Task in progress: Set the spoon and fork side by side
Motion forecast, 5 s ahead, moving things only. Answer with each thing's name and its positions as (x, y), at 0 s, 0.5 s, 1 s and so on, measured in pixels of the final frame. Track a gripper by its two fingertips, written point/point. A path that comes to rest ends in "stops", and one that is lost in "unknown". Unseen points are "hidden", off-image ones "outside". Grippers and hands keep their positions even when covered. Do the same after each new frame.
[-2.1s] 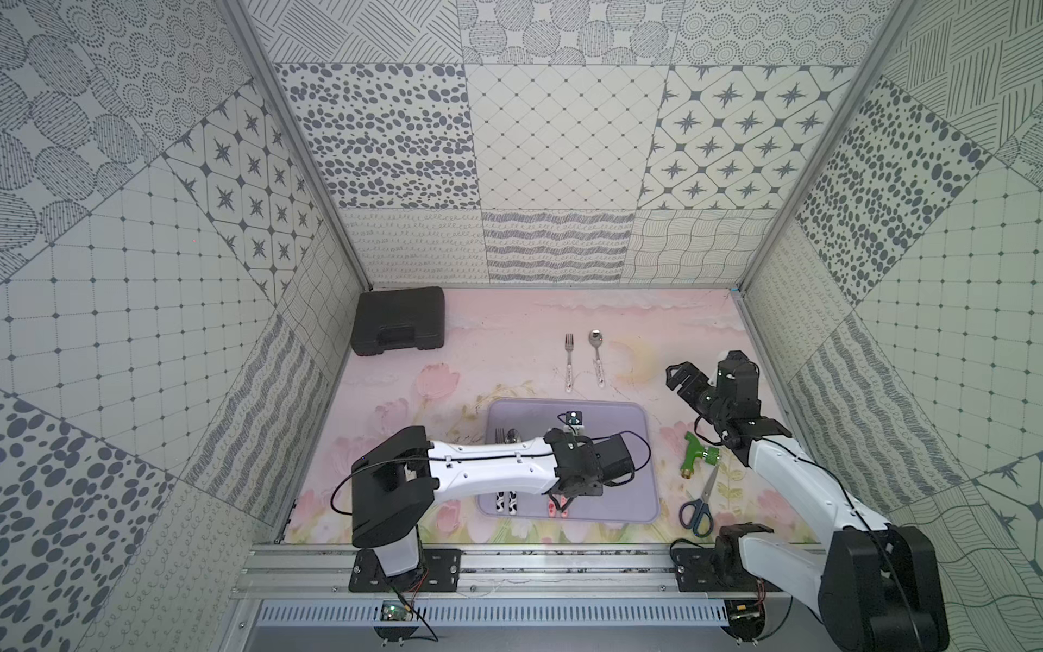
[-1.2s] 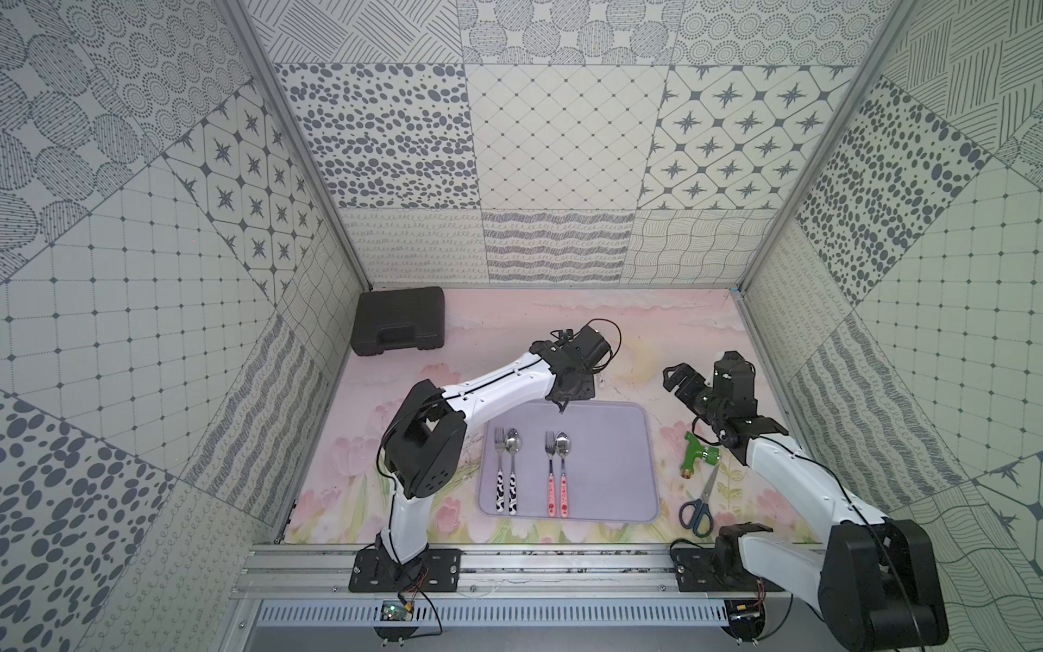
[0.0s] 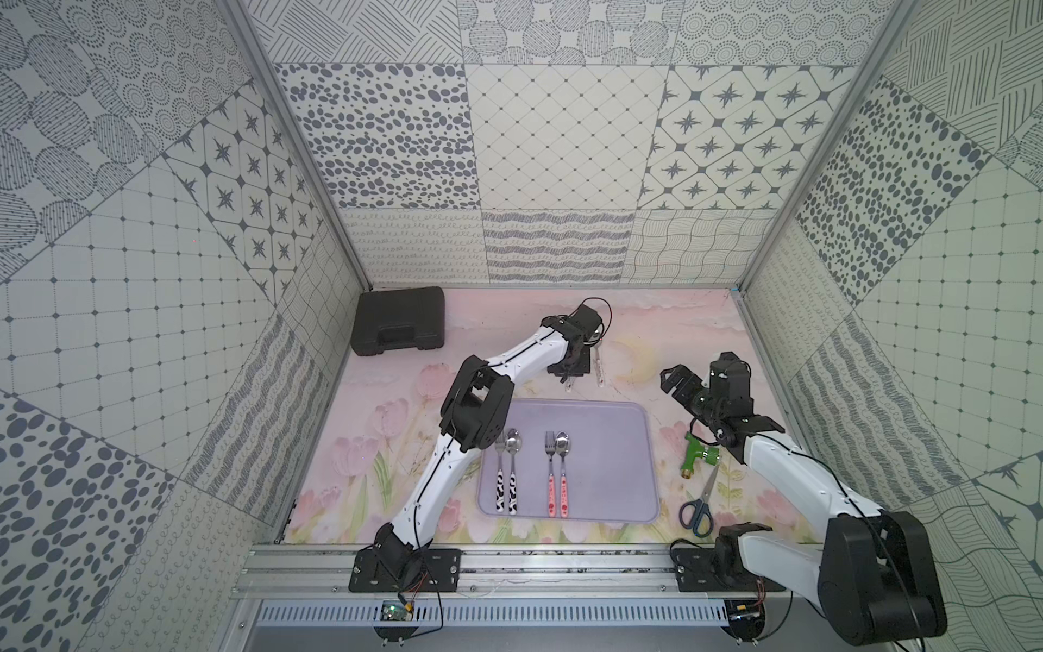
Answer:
white-handled fork: (569, 360) (569, 360) (567, 361) (569, 373) (575, 394) (580, 423) (585, 452) (591, 468) (594, 474) stops
left gripper: (562, 380)/(574, 380) (564, 380)/(572, 380) (562, 381)/(570, 381) (563, 393)/(572, 393) (568, 415)/(578, 415) (575, 447)/(584, 447) (580, 480)/(590, 480) (586, 497)/(596, 497) (589, 504)/(599, 504) stops

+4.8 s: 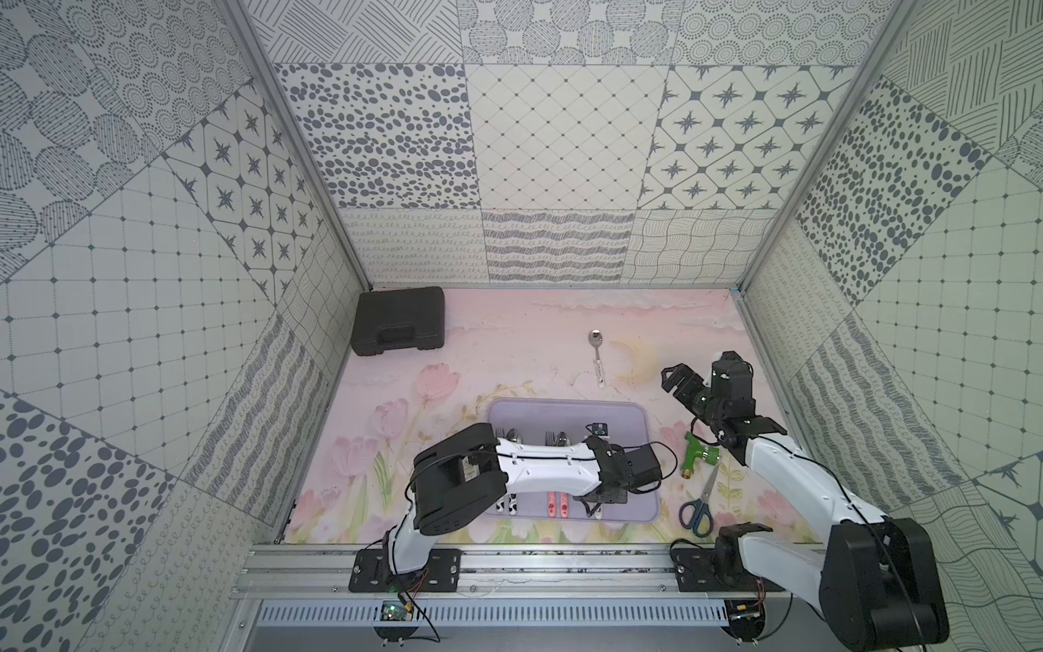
white-handled spoon: (598, 357) (598, 357) (598, 357) (598, 357) (598, 357) (598, 357) (598, 357) (598, 357) (603, 358) (615, 372) (629, 407)
left gripper: (592, 505)/(601, 505) (590, 505)/(605, 505) (577, 497)/(594, 497) (533, 476)/(551, 474) (492, 458)/(510, 457) (484, 453)/(502, 453) stops
right gripper: (662, 385)/(668, 370) (659, 386)/(666, 371) (645, 388)/(652, 373) (617, 386)/(624, 375) (596, 378)/(607, 373) (592, 378)/(607, 376) (593, 375)/(608, 375) (595, 374)/(606, 374) (601, 376)/(609, 376) (614, 393)/(622, 393) (628, 434)/(636, 434)

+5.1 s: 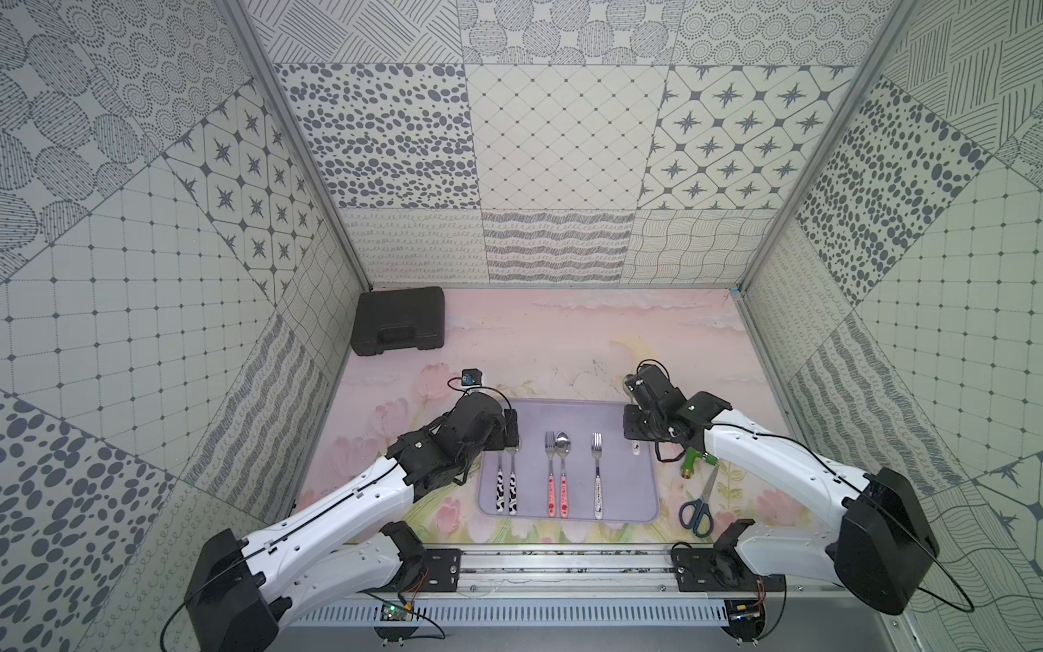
white-handled spoon: (632, 414) (632, 444) (626, 464) (619, 475) stops
right gripper: (631, 442)/(639, 442) (630, 474)/(639, 474) (623, 495)/(633, 495) (615, 502)/(625, 502) (609, 504)/(619, 504) (608, 504)/(618, 504) (611, 505)/(621, 505) (611, 505)/(621, 505) (609, 505)/(619, 505) (607, 504)/(618, 504) (610, 495)/(625, 496)

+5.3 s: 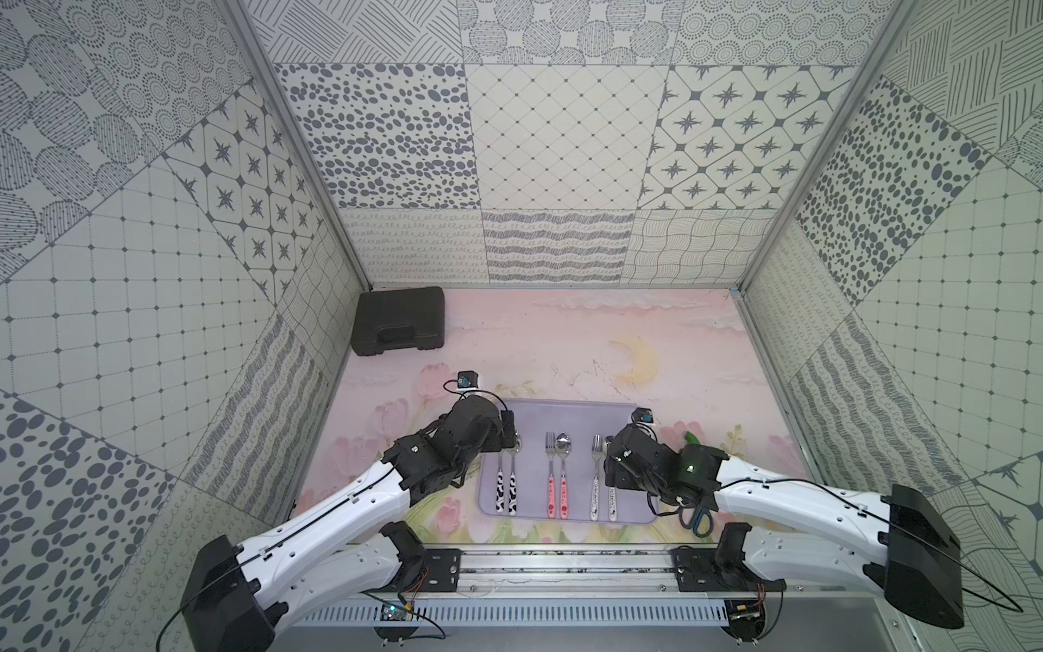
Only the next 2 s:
left gripper: (476, 456)/(494, 456) (458, 453)/(477, 453) (429, 434)/(452, 433) (422, 412)/(445, 410) (423, 396)/(448, 395)
right gripper: (613, 489)/(629, 491) (658, 447)/(676, 448) (687, 421)/(708, 424) (685, 399)/(706, 402) (682, 391)/(703, 394)

